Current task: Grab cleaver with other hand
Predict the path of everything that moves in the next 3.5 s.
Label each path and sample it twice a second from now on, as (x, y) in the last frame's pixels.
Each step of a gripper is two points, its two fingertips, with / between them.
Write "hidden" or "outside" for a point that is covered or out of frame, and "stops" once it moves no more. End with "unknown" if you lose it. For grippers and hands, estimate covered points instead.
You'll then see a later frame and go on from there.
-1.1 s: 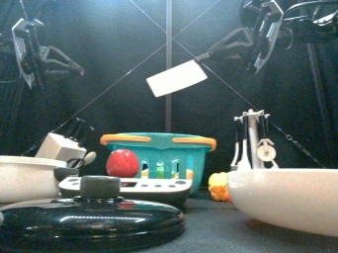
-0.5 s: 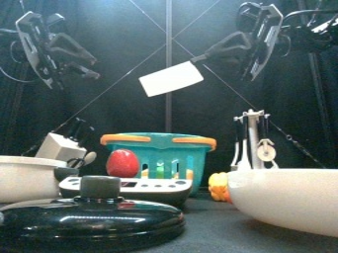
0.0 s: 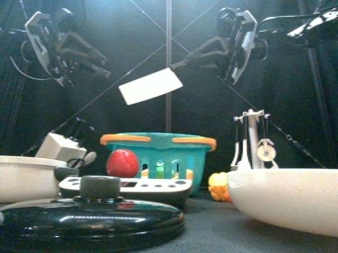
toy cleaver with white blade and black handle: (155, 83) (149, 82) (148, 85) (147, 88) (145, 90) (143, 92) (140, 95) (138, 98)
left gripper: (106, 60)/(109, 75) (118, 73)/(116, 84) (123, 83)/(117, 90) (124, 91)/(121, 94) (123, 92)/(120, 94) stops
right gripper: (185, 60)/(187, 64) (178, 59)/(180, 63) (176, 62)/(179, 66) (174, 64)/(177, 69) (175, 68)/(178, 73) (176, 73)/(178, 77) (178, 80)/(180, 86) (180, 87)/(182, 93)

